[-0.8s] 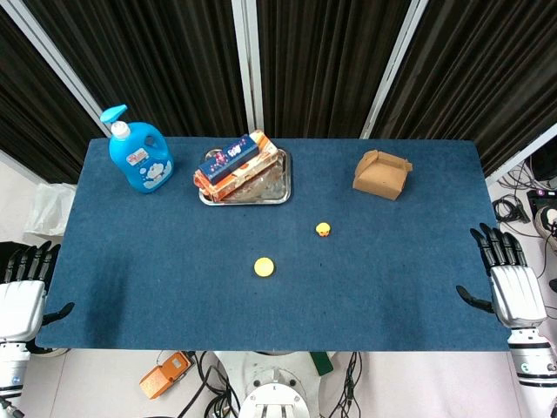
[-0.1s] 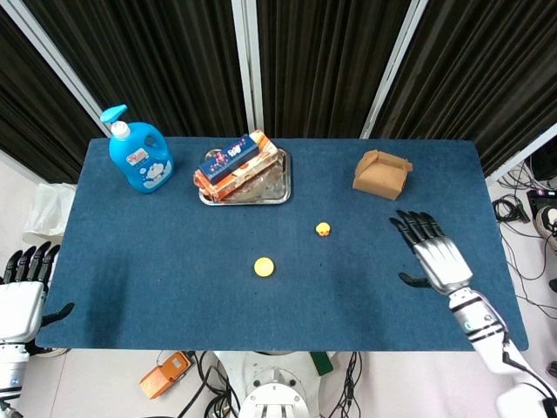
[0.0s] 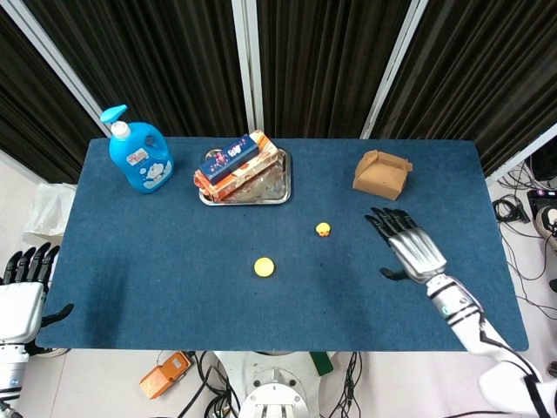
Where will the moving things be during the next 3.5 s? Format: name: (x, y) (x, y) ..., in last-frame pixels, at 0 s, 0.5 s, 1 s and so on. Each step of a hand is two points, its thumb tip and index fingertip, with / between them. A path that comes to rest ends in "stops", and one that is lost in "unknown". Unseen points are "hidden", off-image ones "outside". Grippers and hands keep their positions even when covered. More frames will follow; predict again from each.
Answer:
small yellow toy duck: (323, 229) (323, 229) (323, 229) (306, 233) (279, 253) (263, 266) stops
left robot hand: (72, 305)/(58, 247) (64, 311)/(47, 253) (60, 314)/(43, 256) (63, 312)/(45, 253) (60, 314)/(43, 257) (59, 316)/(41, 258) (62, 312)/(45, 254) (67, 307)/(50, 249)
right robot hand: (381, 270)/(366, 216) (325, 247)/(305, 206) (326, 237)/(318, 219) (309, 240)/(301, 221) (284, 260)/(271, 241) (269, 273)/(248, 248) (302, 257)/(278, 220) (352, 233)/(334, 187)

